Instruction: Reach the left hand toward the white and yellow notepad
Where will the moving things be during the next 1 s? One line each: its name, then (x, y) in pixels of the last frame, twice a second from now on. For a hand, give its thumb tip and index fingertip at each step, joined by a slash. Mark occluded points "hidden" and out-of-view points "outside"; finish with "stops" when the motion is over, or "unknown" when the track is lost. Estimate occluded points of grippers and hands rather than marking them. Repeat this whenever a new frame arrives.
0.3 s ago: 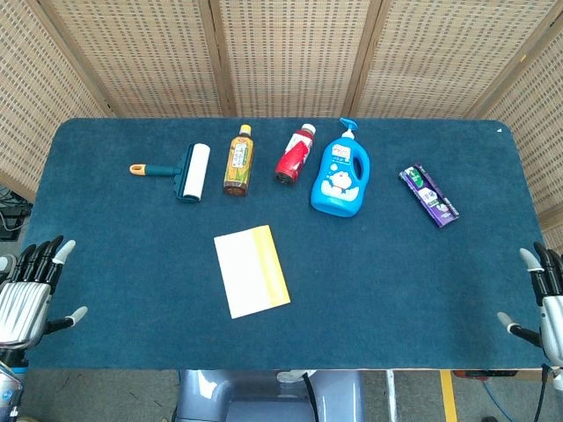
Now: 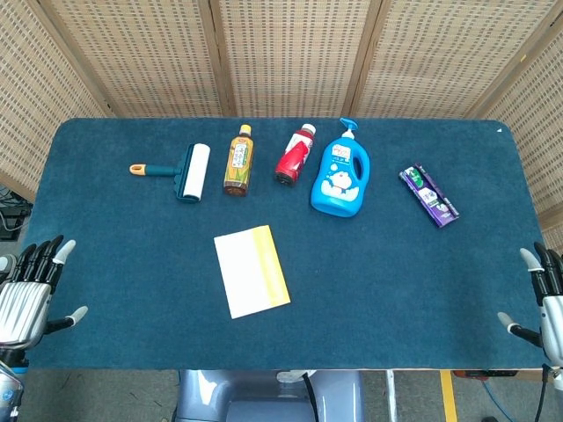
left robot hand: (85, 309)/(74, 242) (148, 306)/(153, 241) (213, 286)/(234, 263)
right robot hand: (500, 315)/(522, 251) (505, 309)/(528, 245) (509, 307)/(531, 244)

